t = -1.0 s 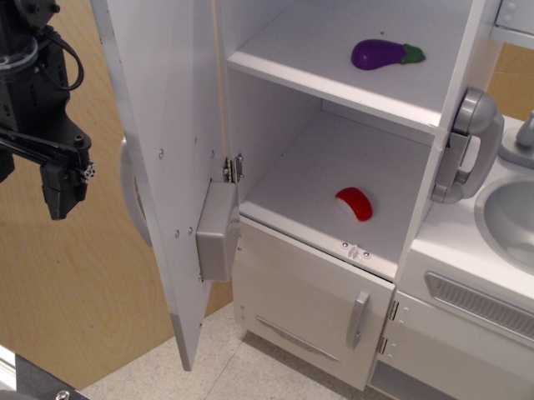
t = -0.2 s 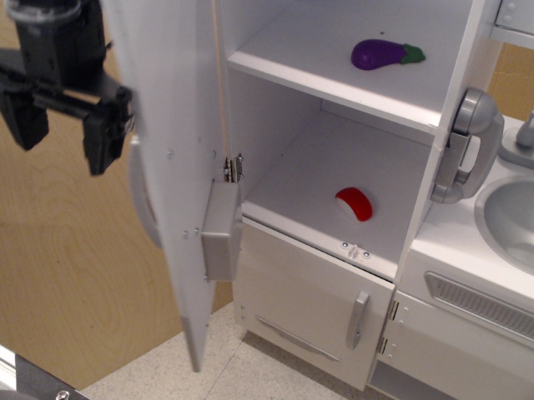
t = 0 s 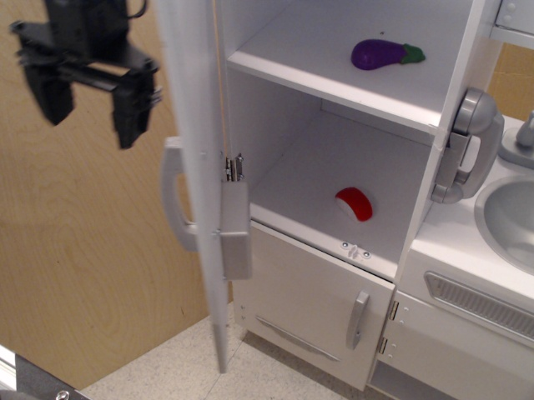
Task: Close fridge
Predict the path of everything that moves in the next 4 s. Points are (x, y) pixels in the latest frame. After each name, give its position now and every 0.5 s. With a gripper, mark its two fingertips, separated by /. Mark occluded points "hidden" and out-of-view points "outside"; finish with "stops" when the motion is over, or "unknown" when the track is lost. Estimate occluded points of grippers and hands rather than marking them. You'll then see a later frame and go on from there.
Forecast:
white fridge door: (203, 153) (248, 148) (294, 143) (318, 138) (325, 135) (332, 130) (335, 127) stops
black robot gripper: (55, 124)/(125, 148) (130, 129)/(196, 154) (204, 133)/(267, 160) (225, 115)/(286, 136) (229, 91)/(287, 102) (246, 90)/(302, 102) (253, 88)/(309, 97) (237, 110)/(295, 119) (195, 141)/(256, 154)

